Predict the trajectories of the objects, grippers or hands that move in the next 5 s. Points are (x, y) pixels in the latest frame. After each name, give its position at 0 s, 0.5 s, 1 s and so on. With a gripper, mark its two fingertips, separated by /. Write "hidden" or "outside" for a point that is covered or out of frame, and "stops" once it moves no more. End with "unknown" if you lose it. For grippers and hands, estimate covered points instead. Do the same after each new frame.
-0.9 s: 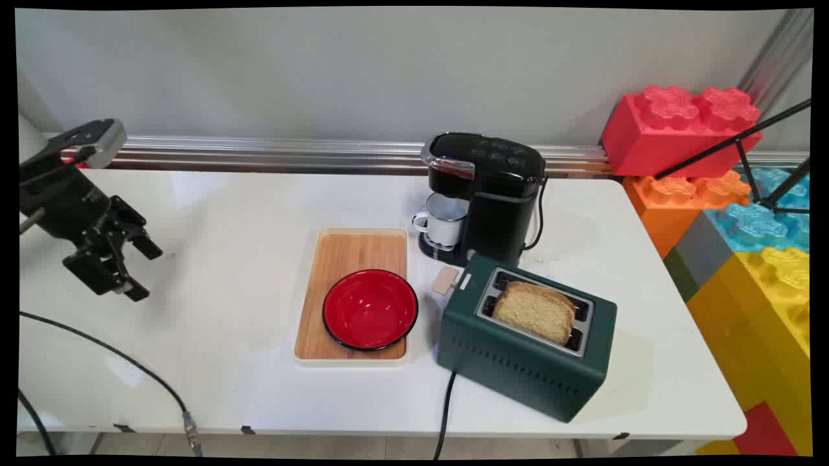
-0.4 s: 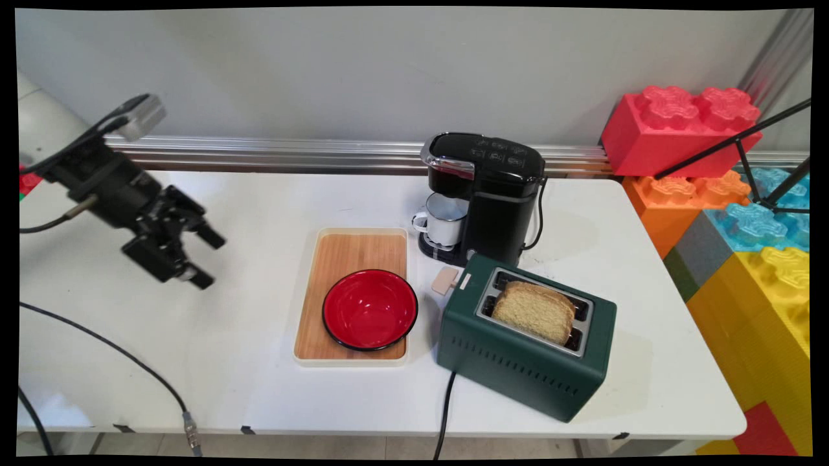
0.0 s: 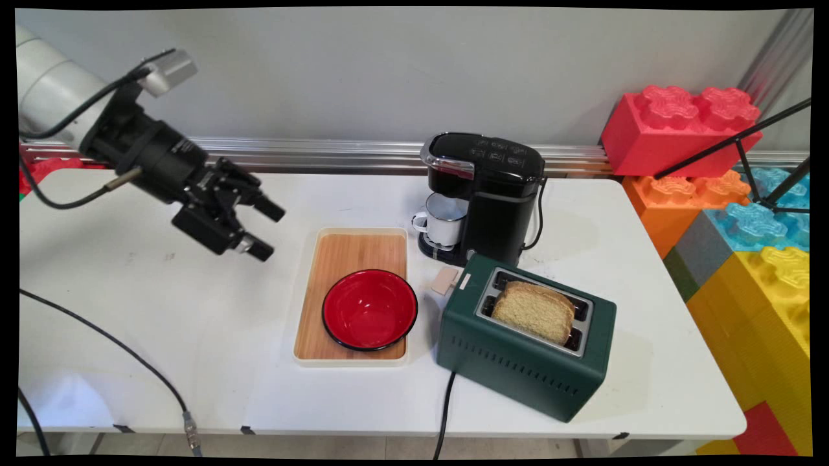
black robot gripper: (267, 255)/(280, 215) (306, 240)/(317, 206) (337, 229)/(342, 221) (368, 234)/(372, 226) (399, 243)/(404, 237) (416, 253)/(421, 247) (426, 262)/(431, 255) (436, 269)/(440, 262) (444, 274)/(449, 268) (447, 282)/(452, 275) (447, 289)/(452, 282)

